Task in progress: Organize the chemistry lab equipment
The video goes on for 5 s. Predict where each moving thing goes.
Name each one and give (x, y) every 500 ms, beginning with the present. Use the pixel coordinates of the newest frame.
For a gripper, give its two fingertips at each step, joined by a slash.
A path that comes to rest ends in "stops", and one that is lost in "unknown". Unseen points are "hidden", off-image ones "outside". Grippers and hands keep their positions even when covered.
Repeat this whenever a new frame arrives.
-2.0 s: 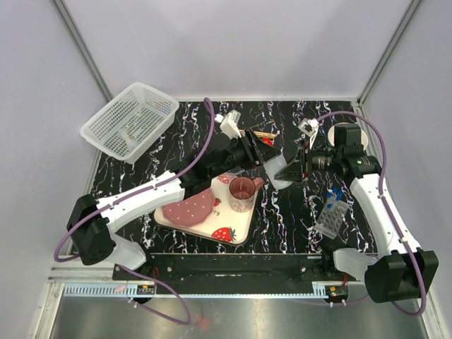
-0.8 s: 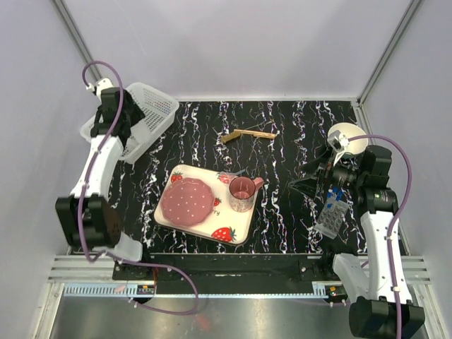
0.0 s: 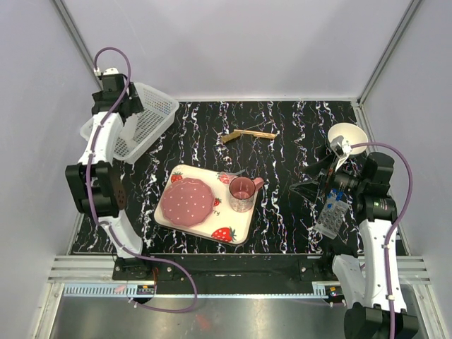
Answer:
wash bottle with red nozzle: (130, 124) (154, 114) stops
clear plastic funnel: (232, 174) (232, 174) (232, 174) (232, 174) (232, 174) (234, 175) (234, 175) (234, 175) (235, 175) (236, 175) (224, 158)
robot's left gripper: (113, 115)/(135, 108) (164, 140)/(184, 140) (202, 159)/(213, 176) (216, 162)/(221, 179) (223, 168)/(225, 174) (228, 165)/(228, 165) (204, 145)/(220, 156) (213, 166)/(229, 156) (224, 178)/(233, 164) (233, 177)/(236, 173) (233, 161)/(233, 161)
robot's right gripper: (291, 185)/(301, 169) (292, 185)/(303, 170) (295, 183)/(306, 168) (296, 183)/(307, 168) (296, 185)/(307, 170) (296, 187)/(307, 171) (298, 178)/(308, 165) (292, 173)/(305, 162) (292, 179)/(305, 168) stops

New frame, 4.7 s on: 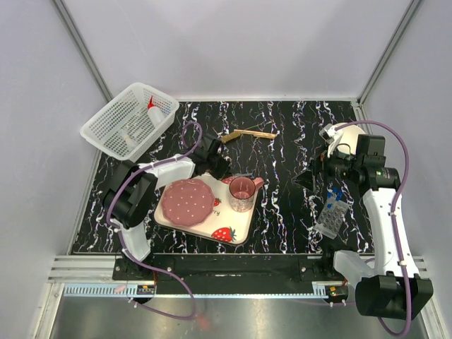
clear plastic funnel: (237, 175) (215, 146) (144, 131) (134, 131) (130, 132) stops
robot's left gripper: (235, 173)/(235, 173) (216, 142)/(216, 142) (136, 128)/(137, 124) (123, 126)/(130, 116) (148, 120)/(164, 111) (199, 141)/(218, 144) (210, 139)/(226, 149) (216, 138)/(229, 146) (226, 140)/(226, 140) (223, 144)/(223, 144) (228, 141)/(228, 141)
robot's right gripper: (293, 179)/(306, 167) (294, 181)/(307, 169) (294, 182)/(307, 169) (294, 180)/(306, 169) (295, 178)/(307, 167) (298, 180)/(311, 169) (299, 181)/(312, 169) (301, 181)/(316, 170) (302, 180)/(317, 169) (303, 180)/(318, 170) (304, 185)/(319, 173)

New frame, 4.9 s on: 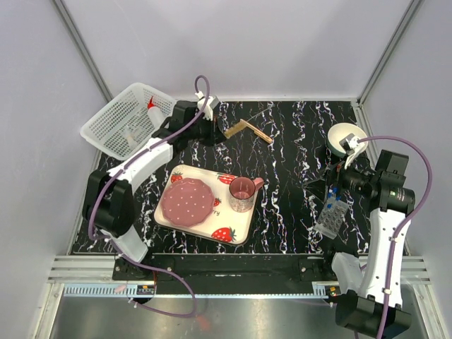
wire test tube brush: (244, 124) (258, 123) (273, 125) (292, 139) (297, 145) (292, 148) (288, 151) (285, 157) (268, 155) (198, 132) (134, 123)
robot's left gripper: (227, 139)/(227, 139) (235, 136)/(235, 136) (271, 155)/(271, 155) (292, 171)/(292, 171) (297, 172)/(297, 172) (290, 173)/(293, 172) (264, 159)/(274, 161) (275, 151)/(285, 147) (286, 144)/(286, 144) (196, 112)/(196, 112) (126, 117)/(126, 117)
robot's right gripper: (304, 184)/(319, 173) (303, 186)/(317, 172) (302, 180)/(311, 163) (301, 163)/(305, 150) (293, 154)/(294, 153) (291, 156)/(291, 156) (291, 158)/(291, 158) (289, 167)/(289, 167) (289, 169)/(289, 169) (288, 170)/(296, 154) (288, 171)/(297, 157)

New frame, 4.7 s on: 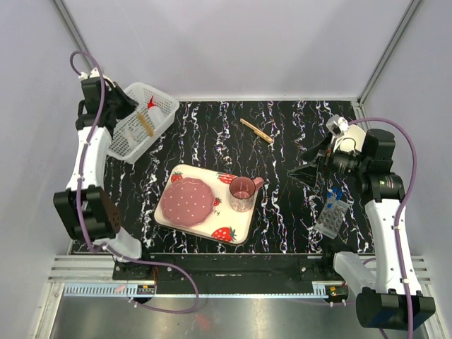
wire test tube brush: (138, 117) (129, 129) (129, 133) (131, 133) hidden (131, 133) stops
wooden test tube clamp: (256, 131) (256, 131) (256, 131) (256, 131) (256, 131) (256, 131) (258, 130) (257, 134) (259, 142) (261, 149) (259, 151)
robot's left gripper: (138, 104)/(138, 104) (124, 124)/(124, 124) (115, 118)/(123, 115) (110, 118)/(133, 108) (141, 147)/(158, 141) (151, 163)/(167, 157) (159, 166)/(171, 159) (192, 164)/(200, 156) (235, 151)/(246, 142) (257, 149)/(269, 142) (267, 151)/(269, 150)
robot's right gripper: (288, 172)/(298, 156) (288, 172)/(297, 158) (285, 169)/(295, 157) (277, 158)/(291, 146) (266, 150)/(279, 139) (263, 145)/(274, 137) (267, 140)/(269, 139) (268, 143)/(269, 142) (273, 161)/(274, 160) (277, 169)/(278, 167) (277, 170)/(278, 169)

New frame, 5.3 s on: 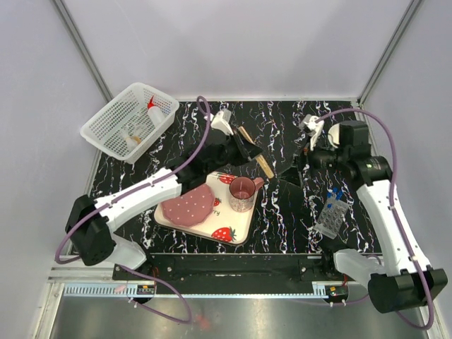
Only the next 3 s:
wooden test tube clamp: (256, 152) hidden hidden hidden (142, 139) stops
robot's left gripper: (260, 150)/(261, 149) (164, 127)/(166, 126) (133, 124)/(135, 124) (124, 121)/(127, 121) (118, 109)/(143, 103) (127, 131)/(152, 127) (142, 142)/(163, 142)
robot's right gripper: (278, 175)/(289, 159) (293, 178)/(306, 162) (293, 181)/(307, 165) (294, 182)/(307, 166) (298, 176)/(313, 161) (322, 148)/(349, 141) (346, 137)/(377, 140)

